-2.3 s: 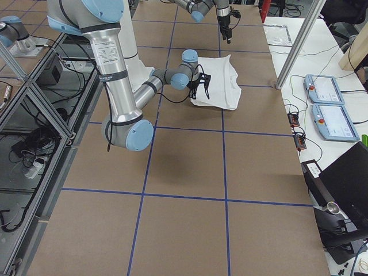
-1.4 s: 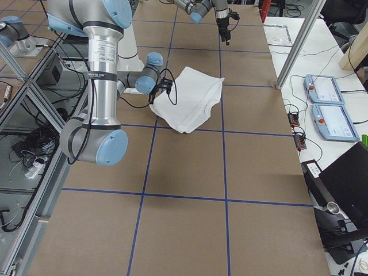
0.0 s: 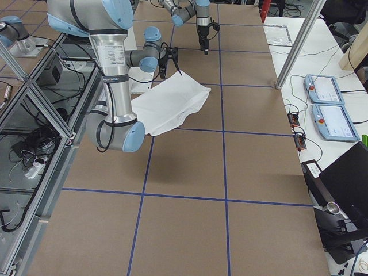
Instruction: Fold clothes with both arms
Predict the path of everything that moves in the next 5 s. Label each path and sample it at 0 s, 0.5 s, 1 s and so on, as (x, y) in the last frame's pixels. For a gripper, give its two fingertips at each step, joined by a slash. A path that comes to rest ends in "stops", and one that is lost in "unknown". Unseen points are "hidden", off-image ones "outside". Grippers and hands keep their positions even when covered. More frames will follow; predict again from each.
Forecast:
white garment: (170, 103) (170, 103) (170, 103) (171, 103) (172, 102) (175, 101) (190, 93) (205, 85) (212, 84) (216, 84) (216, 84)
robot's left gripper: (202, 52)/(206, 55) (180, 63)/(185, 67) (178, 69)/(183, 75) (175, 71)/(180, 77) (177, 75)/(179, 77) (187, 71)/(188, 72) (206, 64)/(206, 64) (228, 64)/(228, 64) (243, 66)/(243, 66) (248, 61)/(250, 62) (241, 45)/(245, 48)
robot's right gripper: (166, 66)/(165, 78) (178, 59)/(177, 73) (181, 58)/(180, 72) (182, 58)/(181, 72) (182, 58)/(181, 72) (183, 59)/(182, 73) (184, 59)/(183, 73) (185, 59)/(184, 72) (185, 59)/(184, 73) (188, 64)/(186, 77) (194, 72)/(193, 83)

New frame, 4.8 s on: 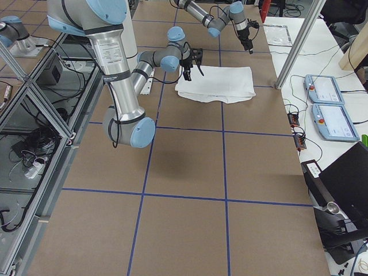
robot's left gripper: (246, 51)/(250, 54) (231, 36)/(234, 39) (224, 30)/(227, 34) (223, 31)/(226, 34) (223, 32)/(226, 35) (222, 33)/(224, 36) (219, 36)/(222, 40) (219, 37)/(221, 41) (206, 48)/(210, 51) (185, 63)/(189, 67) (177, 68)/(181, 72)
robot's right gripper: (192, 68)/(190, 81) (197, 75)/(197, 85) (196, 80)/(197, 88) (193, 85)/(195, 91) (192, 89)/(194, 95) (191, 92)/(194, 98) (191, 98)/(194, 103) (193, 99)/(197, 106) (192, 81)/(195, 89) (191, 73)/(192, 83) (190, 71)/(192, 82)

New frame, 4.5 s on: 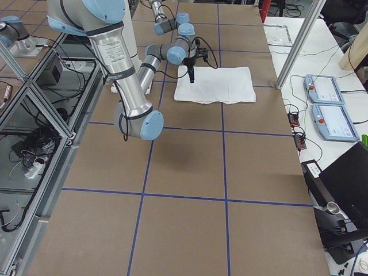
robot's left gripper: (184, 64)/(189, 68) (177, 68)/(181, 72) (178, 68)/(182, 72) (178, 67)/(182, 71) (179, 67)/(184, 71) (180, 67)/(184, 71) (181, 69)/(184, 71) stops
robot's right gripper: (190, 72)/(192, 83) (190, 71)/(192, 82) (190, 71)/(192, 82) (190, 72)/(192, 83) (190, 73)/(192, 83) (190, 73)/(192, 84) (190, 73)/(192, 84) (191, 73)/(192, 84) (190, 74)/(190, 85) (186, 77)/(182, 87) (186, 84)/(179, 92)

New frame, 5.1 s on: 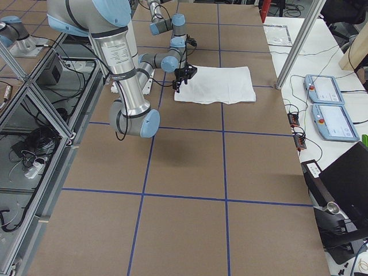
white garment: (215, 85) (215, 85) (215, 85) (215, 85) (215, 85) (215, 85) (216, 85) (216, 85) (216, 84) (209, 84) (202, 83)
robot's left gripper: (183, 69)/(183, 69) (183, 69)/(183, 69) (183, 69)/(184, 69) (184, 68)/(185, 68) (184, 68)/(185, 68) (185, 68)/(185, 68) (185, 68)/(185, 68) (185, 68)/(185, 68) (184, 67)/(184, 67) (169, 62)/(169, 63) (160, 54)/(161, 54)
robot's right gripper: (185, 85)/(178, 93) (182, 89)/(175, 97) (180, 91)/(173, 99) (178, 93)/(171, 100) (178, 94)/(172, 101) (178, 94)/(173, 100) (177, 95)/(174, 98) (177, 93)/(177, 94) (177, 89)/(177, 89) (162, 80)/(162, 80) (159, 73)/(159, 73)

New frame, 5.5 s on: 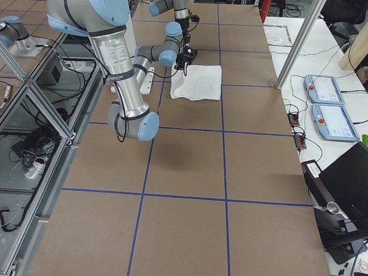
white garment: (196, 82) (200, 82) (205, 82) (209, 82) stops
robot's left gripper: (187, 50)/(187, 50) (207, 55)/(208, 55) (215, 58)/(215, 58) (221, 59)/(222, 59) (228, 48)/(234, 49) (230, 36)/(236, 37) stops
robot's right gripper: (184, 70)/(183, 70) (206, 72)/(205, 72) (218, 77)/(217, 77) (220, 75)/(219, 76) (225, 70)/(219, 76) (223, 67)/(217, 77) (222, 80)/(219, 89) (219, 86)/(215, 95) (217, 90)/(215, 95) (219, 91)/(217, 95) (220, 92)/(218, 97)

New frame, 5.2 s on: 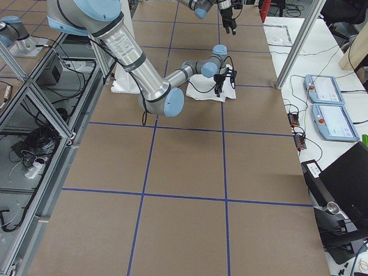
white garment: (210, 82) (211, 83) (213, 85) (215, 88) stops
robot's left gripper: (228, 34)/(234, 36) (228, 34)/(234, 35) (228, 34)/(234, 36) (229, 34)/(234, 36) (229, 34)/(234, 36) (227, 33)/(233, 34) (222, 21)/(224, 23) (218, 1)/(216, 7) outside outside outside
robot's right gripper: (220, 93)/(218, 97) (220, 94)/(220, 95) (223, 93)/(223, 94) (226, 96)/(226, 96) (225, 101)/(225, 102) (233, 95)/(231, 101) (246, 106)/(246, 120) (239, 135)/(243, 152) (224, 153)/(229, 172) (218, 165)/(221, 184) (213, 166)/(214, 186)

